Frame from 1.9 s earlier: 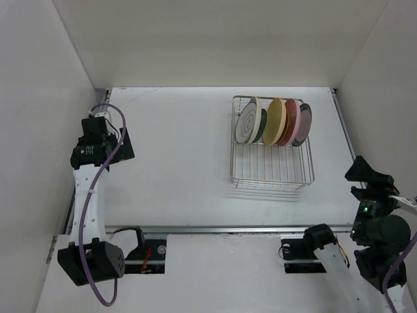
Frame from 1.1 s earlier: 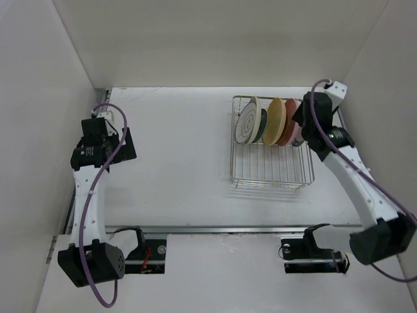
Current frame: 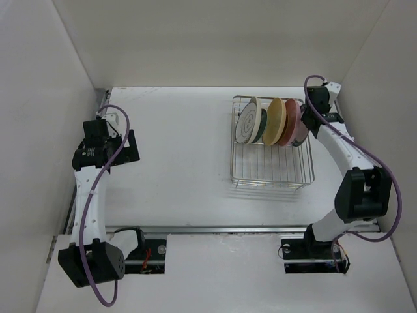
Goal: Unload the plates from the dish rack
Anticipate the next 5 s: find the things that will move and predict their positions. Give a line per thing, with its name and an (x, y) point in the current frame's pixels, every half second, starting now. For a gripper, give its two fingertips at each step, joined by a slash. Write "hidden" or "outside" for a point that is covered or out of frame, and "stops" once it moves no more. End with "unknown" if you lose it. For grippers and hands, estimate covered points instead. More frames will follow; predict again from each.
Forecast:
white plate with green lettered rim: (302, 125) (318, 96) (250, 97) (188, 151) (172, 177) stops
pink plate: (289, 122) (289, 122) (291, 121) (291, 121) (291, 121) hidden (291, 121) (292, 121) (301, 114) (266, 96) (207, 89)
robot's right gripper: (313, 119)/(313, 119) (331, 103)/(331, 103) (283, 87)/(283, 87) (193, 141)/(193, 141) (184, 161)/(187, 160) (195, 132)/(208, 130) (289, 96)/(306, 103) (299, 117)/(311, 121) (306, 122)/(309, 123) (327, 81)/(329, 82) (212, 105)/(214, 105)

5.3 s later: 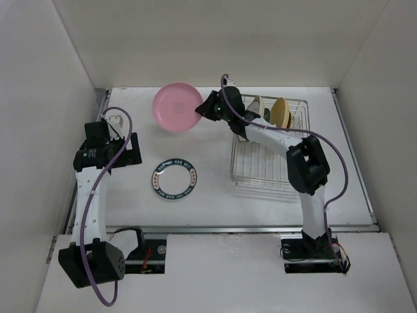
pink plate: (177, 107) (182, 116) (186, 124) stops
small brown and yellow patterned plate: (283, 126) (283, 126) (283, 126) (283, 126) (283, 126) (283, 126) (282, 127) (290, 117) (302, 80) (207, 124) (181, 143)
robot's left gripper: (114, 162)/(140, 158) (115, 162)/(140, 158) (115, 162)/(140, 158) (115, 162)/(141, 158) (115, 162)/(141, 158) (115, 162)/(141, 158) (115, 162)/(141, 158) (115, 162)/(141, 158) (115, 162)/(141, 158) (125, 160)/(149, 159) (147, 159)/(164, 163)
robot's right gripper: (196, 110)/(197, 110) (198, 119)/(201, 121) (200, 125)/(209, 131) (215, 96)/(232, 101) (302, 85)/(316, 91) (295, 116)/(302, 118) (289, 124)/(295, 126) (302, 118)/(303, 118) (311, 85)/(313, 86) (202, 128)/(203, 128) (186, 137)/(186, 137)

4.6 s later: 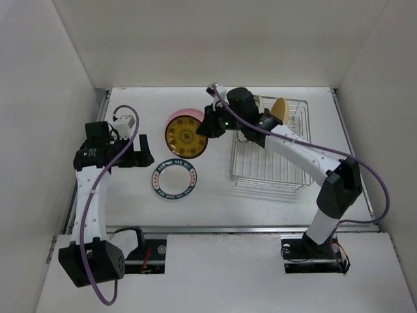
small brown and yellow patterned plate: (186, 137) (179, 145) (172, 153) (172, 155) (139, 144) (131, 139) (133, 142) stops
plain yellow plate: (277, 121) (277, 121) (277, 121) (277, 121) (277, 121) (277, 121) (277, 121) (277, 121) (278, 119) (285, 90) (231, 88)
robot's left gripper: (130, 159)/(153, 159) (147, 158)/(164, 163) (147, 152)/(162, 156) (159, 151)/(161, 152) (130, 143)/(132, 143) (121, 144)/(123, 142) (121, 156)/(129, 149) (115, 162)/(128, 152) (112, 153)/(128, 146) (113, 156)/(130, 150) (114, 156)/(131, 150)
robot's right gripper: (196, 131)/(197, 131) (187, 139)/(187, 139) (181, 146)/(181, 146) (181, 149)/(181, 148) (187, 133)/(197, 128) (215, 124)/(228, 117) (260, 111)/(283, 114) (283, 107)/(300, 110) (283, 118)/(286, 118) (307, 86)/(311, 88) (236, 70)/(240, 70)

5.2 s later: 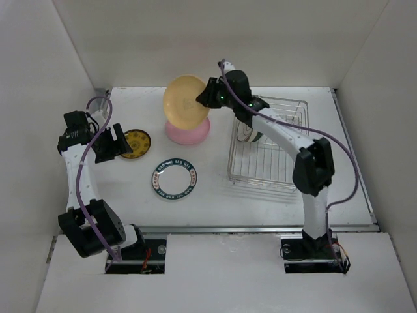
plain yellow plate: (186, 102) (181, 110) (180, 112) (184, 118) (186, 123) stops
small teal patterned plate: (261, 125) (261, 125) (261, 125) (261, 125) (261, 125) (261, 125) (261, 125) (261, 125) (261, 125) (273, 105) (278, 86)
robot's left gripper: (114, 156)/(131, 151) (116, 158)/(133, 153) (117, 159)/(134, 153) (117, 159)/(134, 153) (118, 159)/(134, 153) (118, 159)/(134, 154) (117, 159)/(134, 154) (117, 160)/(134, 154) (117, 160)/(134, 154) (117, 160)/(134, 154) (123, 157)/(142, 152)
robot's right gripper: (197, 98)/(199, 99) (187, 104)/(189, 105) (191, 111)/(193, 112) (191, 116)/(201, 120) (192, 120)/(206, 122) (198, 121)/(213, 120) (229, 91)/(250, 92) (272, 101)/(283, 104) (266, 120)/(273, 122) (278, 112)/(279, 113) (283, 81)/(285, 81)

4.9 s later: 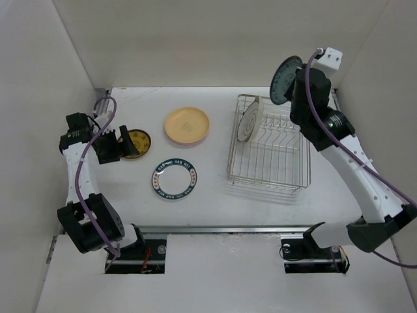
small teal patterned plate: (286, 80) (204, 133) (164, 157) (160, 157) (148, 149) (130, 139) (134, 143) stops
cream plate: (254, 119) (254, 119) (254, 119) (254, 119) (254, 119) (254, 119) (254, 119) (254, 119) (254, 119) (260, 114) (258, 103)
robot's left gripper: (120, 158)/(139, 153) (134, 153)/(151, 154) (141, 157)/(154, 158) (149, 158)/(150, 159) (131, 151)/(133, 151) (121, 144)/(122, 142) (120, 159)/(132, 152) (114, 151)/(129, 145) (113, 151)/(129, 145) (117, 155)/(133, 149) (118, 155)/(133, 149)
robot's right gripper: (296, 80)/(298, 80) (189, 140)/(190, 140) (168, 145)/(168, 144) (164, 150)/(165, 149) (174, 134)/(184, 129) (192, 118)/(207, 111) (198, 119)/(213, 113) (241, 95)/(264, 99) (251, 104)/(266, 106) (263, 103)/(268, 104) (281, 90)/(284, 91)

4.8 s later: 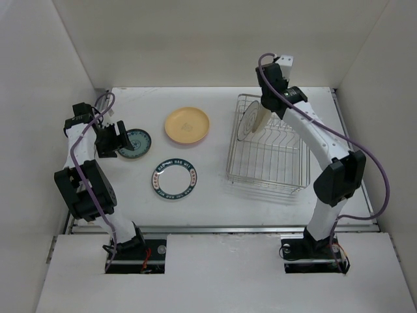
cream plate: (263, 110) (248, 91) (226, 83) (185, 109) (181, 117) (184, 122) stops
white plate with thin dark rings: (248, 121) (248, 121) (248, 121) (248, 121) (248, 121) (248, 121) (248, 121) (248, 121) (250, 119) (244, 108) (208, 126)
robot's left gripper: (118, 155)/(133, 149) (121, 154)/(137, 149) (124, 154)/(140, 149) (124, 154)/(140, 150) (124, 155)/(139, 150) (124, 155)/(139, 150) (124, 155)/(140, 150) (119, 154)/(136, 150) (116, 159)/(134, 156) (121, 160)/(139, 159) (127, 170)/(143, 168)
robot's right gripper: (274, 96)/(278, 96) (305, 72)/(307, 72) (243, 68)/(244, 68) (201, 100)/(202, 100) (198, 110)/(199, 110) (197, 111)/(207, 113) (205, 91)/(218, 91) (261, 88)/(280, 93) (259, 116)/(259, 116) (271, 92)/(272, 92) (205, 127)/(205, 127)

